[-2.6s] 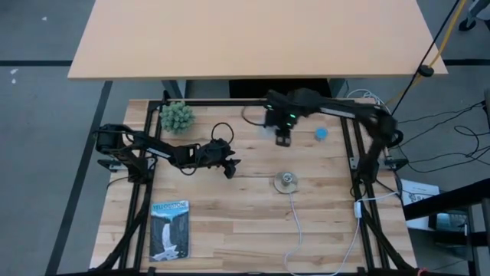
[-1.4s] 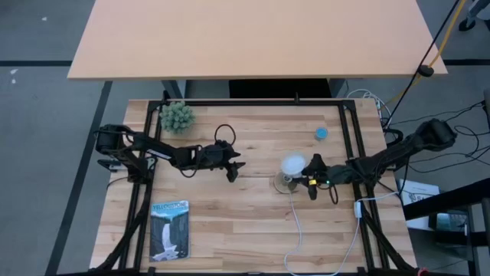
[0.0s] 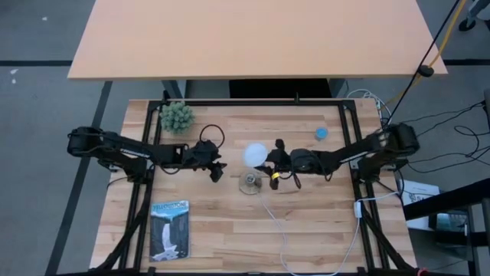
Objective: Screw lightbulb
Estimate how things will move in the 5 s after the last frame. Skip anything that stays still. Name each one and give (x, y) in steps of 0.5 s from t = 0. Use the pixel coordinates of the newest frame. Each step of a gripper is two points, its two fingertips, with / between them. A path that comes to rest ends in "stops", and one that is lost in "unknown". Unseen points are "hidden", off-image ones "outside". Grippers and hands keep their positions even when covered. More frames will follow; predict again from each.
white light bulb: (256, 156) (250, 171) (247, 170) (246, 168) (250, 171) (253, 173) stops
robot's left gripper: (222, 157)/(227, 165) (228, 161)/(233, 170) (235, 163)/(239, 172) (241, 160)/(244, 169) (242, 162)/(245, 172) stops
robot's right gripper: (254, 165)/(256, 159) (246, 180)/(246, 174) (246, 181)/(246, 174) (246, 181)/(246, 173) (246, 182)/(246, 173) (246, 181)/(246, 173) (251, 181)/(251, 173) (253, 181)/(253, 173) (252, 183)/(252, 172) (254, 182)/(254, 171) (262, 182)/(263, 171)

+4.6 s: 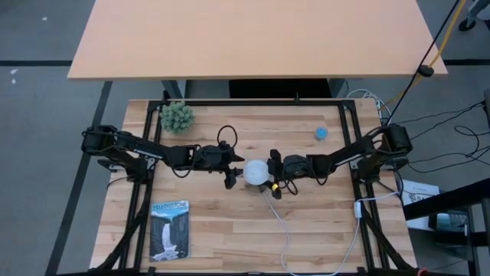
robot's left gripper: (245, 160)/(248, 170) (244, 163)/(247, 173) (242, 172)/(242, 175) (247, 185)/(248, 185) (246, 184)/(246, 184) (248, 185)/(248, 185) (254, 190)/(254, 190) (256, 189)/(256, 189) (255, 185)/(255, 185) stops
robot's right gripper: (255, 182)/(256, 171) (265, 182)/(266, 171) (276, 171)/(277, 167) (277, 161)/(277, 161) (273, 164)/(273, 164) (272, 160)/(272, 160) (261, 157)/(261, 157) (255, 165)/(255, 165) (254, 171)/(254, 171) (259, 168)/(259, 168) (260, 174)/(260, 174)

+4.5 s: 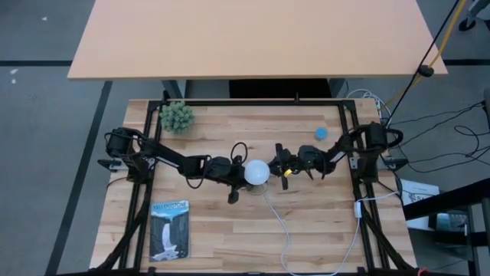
robot's right gripper: (259, 168)/(259, 168) (260, 174)/(260, 174) (260, 176)/(260, 176) (261, 179)/(261, 179) (265, 182)/(265, 182) (261, 173)/(261, 173) (261, 181)/(261, 181) (262, 178)/(262, 178) (260, 176)/(260, 176) (262, 177)/(262, 177) (264, 189)/(264, 189)

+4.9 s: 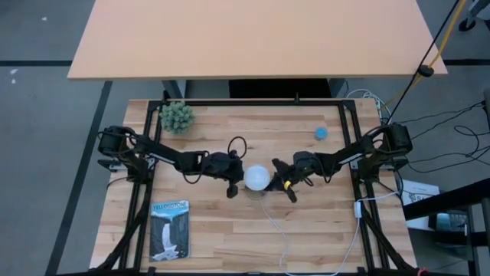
white light bulb: (256, 178) (257, 178) (257, 178) (257, 179) (259, 174) (261, 167) stops
round lamp socket with white cord: (256, 189) (256, 189) (256, 189) (256, 189) (258, 185) (260, 179) stops
robot's left gripper: (251, 179)/(251, 179) (249, 183)/(249, 183) (239, 179)/(239, 179) (233, 180)/(233, 180) (231, 184)/(231, 184) (231, 185)/(231, 185) (231, 186)/(231, 186) (234, 181)/(234, 181) (248, 179)/(248, 179) (256, 178)/(256, 178) (254, 160)/(254, 160)
robot's right gripper: (263, 188)/(263, 188) (271, 190)/(271, 190) (295, 187)/(295, 187) (278, 197)/(278, 197) (257, 200)/(257, 200) (258, 195)/(258, 195) (295, 188)/(295, 188) (291, 187)/(291, 187) (279, 162)/(279, 162) (273, 166)/(273, 166) (266, 179)/(266, 179)

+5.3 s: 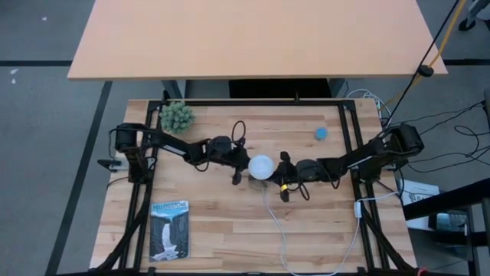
robot's left gripper: (258, 166)/(258, 166) (261, 166)/(261, 166) (257, 172)/(257, 172) (259, 169)/(259, 169) (258, 169)/(258, 169) (259, 167)/(259, 167) (259, 173)/(259, 173) (258, 181)/(258, 181) (259, 171)/(259, 171) (258, 171)/(258, 172) (258, 166)/(259, 174)
robot's right gripper: (263, 177)/(263, 177) (263, 176)/(263, 176) (266, 174)/(266, 174) (263, 176)/(263, 176) (268, 169)/(268, 169) (266, 178)/(266, 178) (267, 174)/(267, 174) (273, 171)/(273, 171) (271, 179)/(271, 179) (277, 178)/(277, 178) (276, 180)/(276, 180)

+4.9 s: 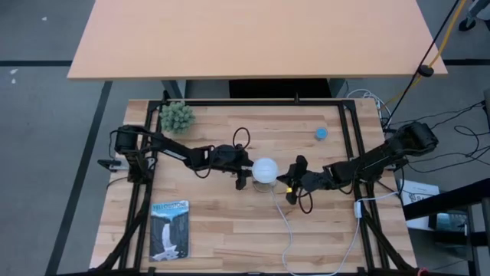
white light bulb: (265, 171) (265, 171) (265, 171) (267, 171) (267, 171) (266, 173) (269, 163) (269, 153) (266, 149) stops
robot's left gripper: (258, 168)/(259, 174) (254, 165)/(255, 173) (258, 172)/(257, 180) (262, 168)/(261, 177) (264, 171)/(262, 180) (265, 173)/(263, 182) (268, 163)/(268, 172) (263, 152)/(264, 161) (259, 151)/(260, 159) (257, 151)/(259, 159) (243, 154)/(245, 163)
robot's right gripper: (277, 178)/(277, 178) (274, 182)/(274, 182) (269, 183)/(269, 183) (267, 180)/(267, 180) (268, 179)/(268, 179) (270, 177)/(270, 177) (274, 166)/(274, 166) (277, 156)/(277, 156) (272, 153)/(272, 153) (276, 149)/(276, 149) (297, 159)/(297, 159)

